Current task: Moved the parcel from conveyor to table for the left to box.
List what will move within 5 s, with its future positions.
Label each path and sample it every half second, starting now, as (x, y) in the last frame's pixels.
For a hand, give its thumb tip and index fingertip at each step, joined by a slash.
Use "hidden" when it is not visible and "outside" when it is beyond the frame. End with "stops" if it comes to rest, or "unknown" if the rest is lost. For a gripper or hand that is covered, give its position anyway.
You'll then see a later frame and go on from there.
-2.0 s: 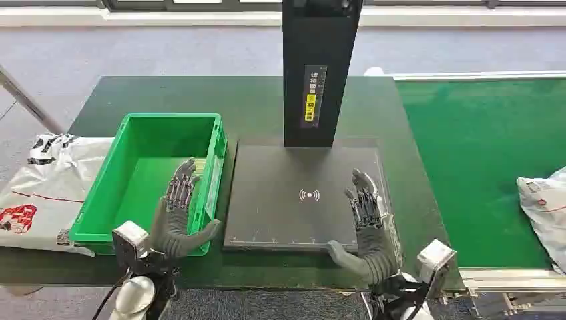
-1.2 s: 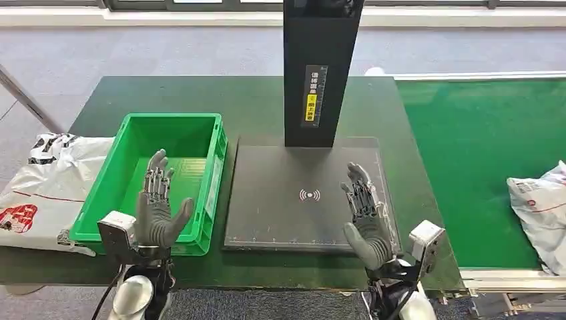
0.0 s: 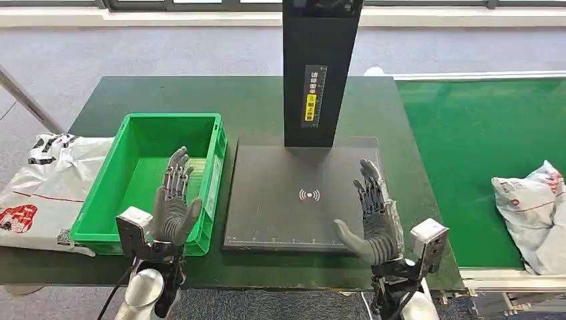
white parcel with red and black print: (546, 221) (541, 221) (536, 221) (530, 221) (525, 221) (521, 222) (515, 222) (507, 222) (499, 222) (490, 221) (483, 220)
left robot hand: (198, 200)/(184, 148) (230, 214)/(203, 151) (230, 218)/(203, 154) (227, 226)/(200, 160) (222, 232)/(193, 164) (218, 230)/(188, 162) (215, 224)/(185, 157) (218, 218)/(188, 149) (224, 215)/(196, 146) (231, 214)/(205, 144) (233, 214)/(206, 144)
right robot hand: (336, 221)/(363, 161) (326, 223)/(363, 162) (329, 221)/(368, 162) (347, 216)/(381, 154) (384, 205)/(408, 140) (465, 189)/(487, 140) (544, 194)/(565, 163) (539, 216)/(562, 194) (517, 235)/(547, 222) (496, 244)/(520, 232) (487, 246)/(509, 232)

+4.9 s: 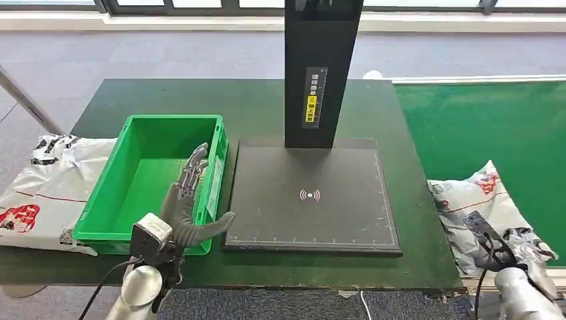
white parcel with red and black print: (485, 221) (478, 218) (473, 213) (488, 187) (469, 149) (349, 180) (311, 194) (306, 199) (313, 203) (320, 207) (320, 207)
left robot hand: (233, 214)/(206, 144) (232, 215)/(206, 144) (232, 218)/(205, 147) (234, 219)/(207, 147) (243, 212)/(216, 141) (249, 208)/(223, 137) (247, 207)/(220, 136) (246, 206)/(220, 137) (250, 206)/(227, 138) (254, 207)/(233, 139) (265, 193)/(272, 136)
right robot hand: (488, 247)/(511, 232) (480, 241)/(500, 234) (472, 232)/(489, 225) (505, 187)/(522, 163) (501, 153)/(526, 116) (381, 165)/(383, 135) (332, 174)/(329, 134) (341, 183)/(340, 130) (401, 198)/(403, 134) (461, 213)/(465, 139) (382, 212)/(408, 139)

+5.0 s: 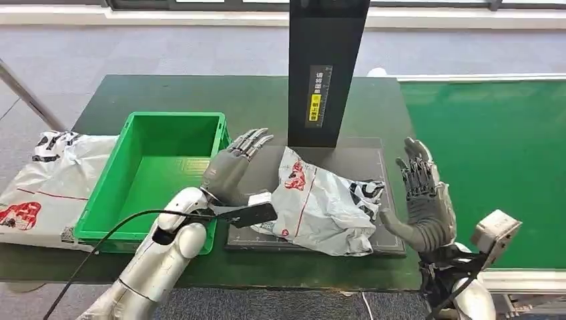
white parcel with red and black print: (320, 207) (320, 207) (320, 207) (320, 207) (322, 209) (323, 212) (309, 192) (290, 158) (251, 116) (166, 121) (130, 164)
flat white mailer parcel: hidden hidden (565, 187) (565, 197) (565, 206) (565, 214) (565, 219) (565, 222) (565, 223) (563, 223) (559, 223)
left robot hand: (265, 193)/(272, 136) (287, 187)/(315, 157) (302, 202)/(329, 179) (305, 206)/(330, 185) (306, 208)/(325, 193) (303, 206)/(314, 196) (292, 186)/(301, 174) (274, 153)/(283, 134) (225, 116)/(227, 91) (140, 135)/(129, 111) (99, 169)/(76, 133)
right robot hand: (382, 212)/(408, 139) (363, 204)/(391, 130) (362, 202)/(389, 129) (360, 201)/(388, 130) (359, 194)/(386, 125) (360, 193)/(390, 127) (361, 200)/(392, 132) (360, 206)/(391, 134) (365, 208)/(398, 133) (381, 212)/(419, 138) (383, 219)/(424, 145)

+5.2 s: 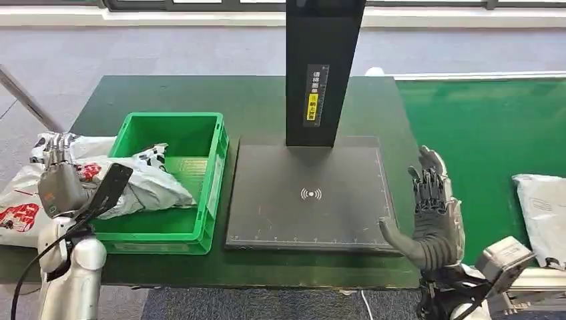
white parcel with red and black print: (133, 183) (153, 194) (160, 198) stops
flat white mailer parcel: (558, 223) (554, 223) (550, 224) (547, 224) (542, 225) (538, 225) (534, 225) (530, 226) (525, 227) (520, 227) (514, 227)
left robot hand: (96, 179)/(67, 135) (128, 184)/(100, 137) (156, 196)/(115, 136) (160, 211)/(104, 137) (157, 209)/(95, 133) (166, 209)/(107, 131) (175, 209)/(119, 129) (175, 208)/(120, 128) stops
right robot hand: (382, 221)/(422, 148) (388, 214)/(434, 147) (423, 199)/(480, 143) (473, 198)/(525, 150) (500, 205)/(540, 169) (511, 234)/(545, 210) (522, 263)/(550, 252) (520, 268)/(548, 260) (518, 274)/(545, 269) stops

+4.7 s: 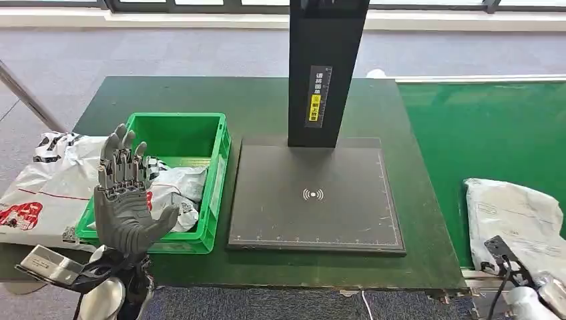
flat white mailer parcel: (517, 227) (511, 227) (505, 227) (499, 227) (493, 227) (487, 227) stops
left robot hand: (175, 207)/(122, 126) (175, 207)/(122, 126) (176, 207)/(122, 126) (176, 207)/(123, 126) (176, 208)/(124, 126) (176, 208)/(124, 126) (176, 208)/(124, 126) (184, 215)/(132, 130) (182, 226)/(128, 139) (182, 233)/(126, 144) (184, 232)/(128, 142)
right robot hand: (517, 276)/(544, 272) (517, 276)/(544, 272) (517, 276)/(544, 272) (517, 276)/(544, 272) (517, 276)/(544, 272) (517, 276)/(544, 272) (517, 276)/(544, 272) (536, 234)/(565, 208) (541, 198)/(565, 166) (538, 190)/(565, 150) (524, 197)/(565, 162)

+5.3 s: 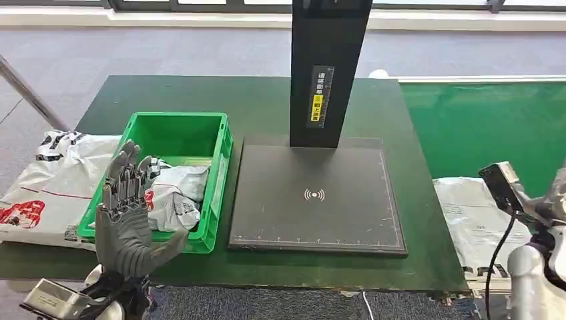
flat white mailer parcel: (484, 227) (484, 227) (484, 227) (484, 227) (483, 227) (481, 228) (482, 229) (488, 213) (500, 142) (411, 146) (323, 150)
left robot hand: (186, 231)/(130, 141) (189, 230)/(134, 140) (192, 229)/(139, 139) (195, 228)/(145, 137) (199, 227)/(152, 135) (202, 226)/(157, 133) (203, 224)/(160, 132) (203, 225)/(159, 132) (202, 237)/(152, 142) (201, 234)/(149, 138) (201, 231)/(146, 134)
right robot hand: (517, 190)/(564, 164) (519, 208)/(562, 186) (521, 226)/(559, 208) (518, 243)/(550, 228) (503, 251)/(529, 242) (491, 252)/(514, 246) (493, 253)/(515, 248) (505, 240)/(525, 232) (537, 180)/(549, 156) (460, 168)/(467, 141) (383, 155)/(384, 125)

